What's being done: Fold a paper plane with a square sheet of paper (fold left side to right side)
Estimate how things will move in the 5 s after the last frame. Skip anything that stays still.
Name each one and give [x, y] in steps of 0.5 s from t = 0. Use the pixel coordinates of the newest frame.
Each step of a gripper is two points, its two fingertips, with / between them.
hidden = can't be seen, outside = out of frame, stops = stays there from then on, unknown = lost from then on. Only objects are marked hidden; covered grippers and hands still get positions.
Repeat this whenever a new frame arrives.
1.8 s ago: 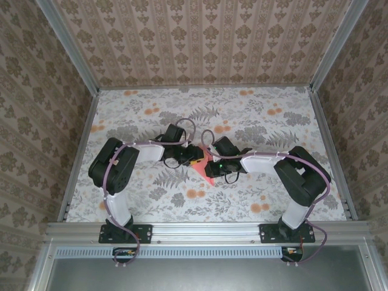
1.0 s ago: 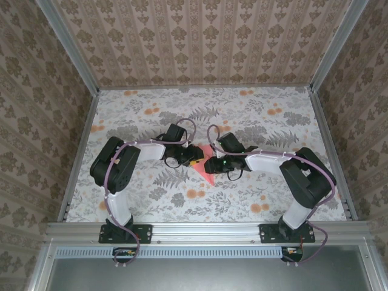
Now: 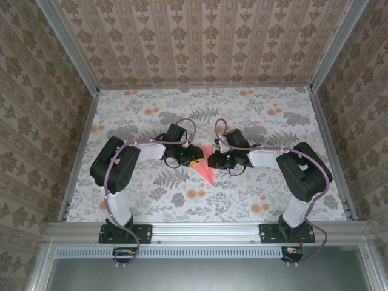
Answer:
robot's left gripper: [198, 161]/[203, 159] [198, 161]/[203, 159] [198, 161]/[203, 159] [198, 161]/[203, 159] [204, 150]/[206, 149] [205, 157]/[207, 156] stops
robot's right gripper: [207, 165]/[209, 165] [211, 165]/[211, 165] [212, 166]/[212, 166] [212, 166]/[212, 166] [212, 166]/[212, 166] [212, 166]/[212, 166] [212, 166]/[212, 166] [211, 161]/[214, 161] [203, 170]/[205, 171] [206, 174]/[208, 175] [208, 177]/[210, 177]

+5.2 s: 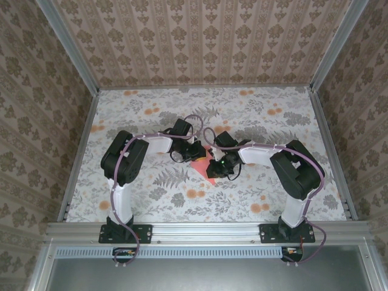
robot's left gripper: [205, 158]/[206, 158] [204, 158]/[205, 158] [204, 159]/[205, 158] [204, 159]/[205, 158] [205, 159]/[205, 158] [202, 157]/[204, 156] [201, 161]/[202, 160] [206, 168]/[207, 168] [205, 167]/[206, 167] [203, 164]/[203, 164] [200, 159]/[200, 159]
robot's right gripper: [208, 178]/[211, 178] [210, 180]/[212, 180] [214, 185]/[215, 185] [216, 186]/[216, 186] [210, 174]/[210, 174] stops

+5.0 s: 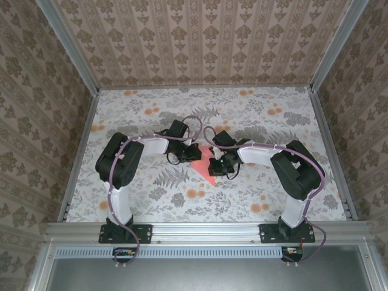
pink paper sheet: [204, 162] [204, 162] [204, 162] [204, 162] [205, 162] [206, 162] [207, 162] [209, 160] [211, 149] [213, 138] [215, 136]
robot's left gripper: [200, 159]/[200, 159] [198, 154]/[198, 154] [191, 146]/[192, 146] [183, 144]/[185, 143] [183, 151]/[188, 149] [194, 158]/[199, 156] [202, 153]/[206, 151] [211, 144]/[212, 144] [210, 130]/[210, 130] [211, 120]/[211, 120] [212, 120]/[212, 120]
robot's right gripper: [212, 175]/[212, 175] [212, 175]/[212, 175] [212, 175]/[212, 175] [211, 175]/[213, 175] [213, 159]/[222, 159] [215, 162]/[224, 162] [217, 162]/[228, 162] [220, 158]/[233, 161] [215, 157]/[226, 162] [211, 156]/[218, 162] [213, 149]/[218, 153]

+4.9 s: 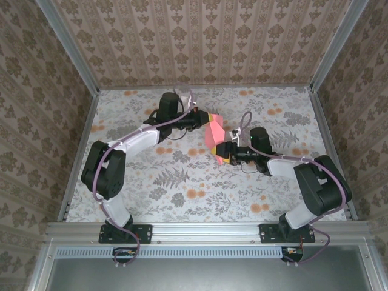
pink paper sheet: [215, 136] [215, 138] [216, 141] [218, 144] [217, 144] [216, 143] [217, 142] [218, 142] [220, 141] [217, 143] [217, 156]
robot's left gripper: [212, 119]/[212, 119] [211, 121]/[211, 121] [201, 127]/[204, 124] [188, 131]/[193, 129] [208, 141]/[214, 138] [213, 136]/[215, 135] [215, 133]/[216, 133] [216, 132]/[216, 132] [191, 135]/[196, 132] [159, 134]/[170, 132] [154, 137]/[165, 135]
robot's right gripper: [211, 151]/[216, 156] [217, 146]/[220, 148] [221, 148]/[222, 149] [222, 149]/[224, 150] [219, 151]/[222, 151] [216, 152]/[220, 153] [219, 147]/[222, 149] [222, 145]/[223, 146] [225, 148]/[225, 148] [224, 145]/[224, 145] [222, 154]/[222, 154]

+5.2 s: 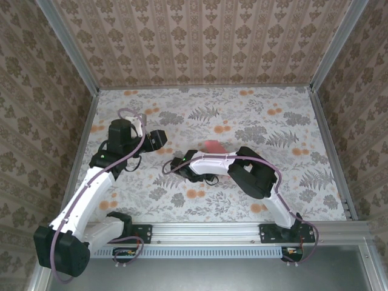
pink paper sheet: [217, 161] [217, 161] [217, 161] [217, 161] [217, 162] [216, 163] [215, 168] stops
robot's left gripper: [154, 138]/[165, 135] [161, 144]/[172, 140] [190, 156]/[199, 152] [206, 153]/[212, 150] [208, 149]/[208, 149] [206, 152]/[206, 152] [204, 156]/[204, 156] [205, 157]/[205, 157] [205, 156]/[205, 156] [204, 156]/[204, 156] [192, 149]/[200, 150]
robot's right gripper: [220, 163]/[220, 162] [210, 176]/[218, 167] [224, 160]/[240, 157] [231, 154]/[250, 156] [233, 150]/[250, 154] [227, 143]/[241, 146] [222, 150]/[230, 152] [217, 153]/[223, 156] [216, 155]/[221, 157] [218, 156]/[220, 157] [222, 157]/[222, 157]

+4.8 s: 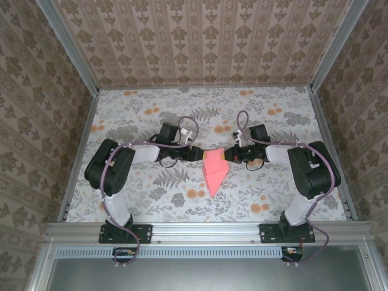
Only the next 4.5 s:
pink paper sheet: [215, 168] [213, 164] [210, 162] [210, 162] [210, 162] [210, 162] [210, 162] [211, 162] [215, 161] [216, 158]
robot's left gripper: [199, 156]/[205, 157] [193, 152]/[204, 157] [198, 166]/[211, 175] [204, 168]/[217, 177] [203, 172]/[211, 178] [206, 175]/[210, 178] [208, 177]/[209, 177] [211, 175]/[211, 175] [215, 171]/[215, 171] [216, 167]/[216, 167]
robot's right gripper: [221, 158]/[221, 158] [220, 154]/[220, 154] [217, 152]/[217, 152] [217, 153]/[217, 153] [216, 153]/[216, 153] [216, 154]/[216, 154] [216, 155]/[217, 155] [229, 142]/[239, 146] [231, 157]/[241, 160] [222, 159]/[231, 161]

